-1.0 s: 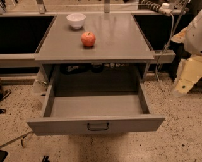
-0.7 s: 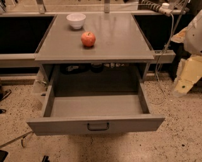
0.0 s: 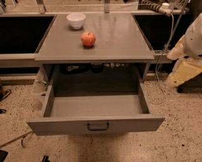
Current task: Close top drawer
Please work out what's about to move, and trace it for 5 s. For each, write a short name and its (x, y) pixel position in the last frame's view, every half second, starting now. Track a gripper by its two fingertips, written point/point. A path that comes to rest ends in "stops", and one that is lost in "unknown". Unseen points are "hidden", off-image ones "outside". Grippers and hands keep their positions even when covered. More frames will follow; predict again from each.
gray drawer with black handle: (96, 98) (96, 98) (96, 98) (96, 98) (96, 98) (96, 98) (96, 98) (96, 98) (96, 97) (96, 96) (96, 92)
robot gripper: (169, 84)/(168, 56) (160, 89)/(158, 82) (149, 99)/(148, 95) (143, 109)/(142, 105) (143, 120)/(141, 117) (141, 128)/(139, 125) (135, 130)/(133, 127) (128, 131)/(126, 128) (118, 128)/(116, 125) (114, 126)/(113, 123) (112, 123)/(111, 120)

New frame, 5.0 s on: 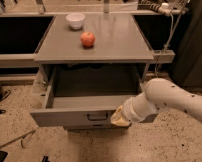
gray drawer with black handle: (96, 92) (96, 84) (96, 83) (96, 81) (97, 78) (97, 76) (97, 73) (97, 73) (97, 73) (96, 73) (96, 71)
robot gripper: (112, 123)/(111, 120) (109, 111)/(107, 109) (107, 108)/(106, 106) (106, 105)/(105, 102) (105, 101)/(104, 99) (104, 95)/(103, 93) (102, 86)/(101, 84) (102, 86)/(101, 84) (103, 87)/(102, 84) (103, 86)/(102, 84) (102, 84)/(101, 82)

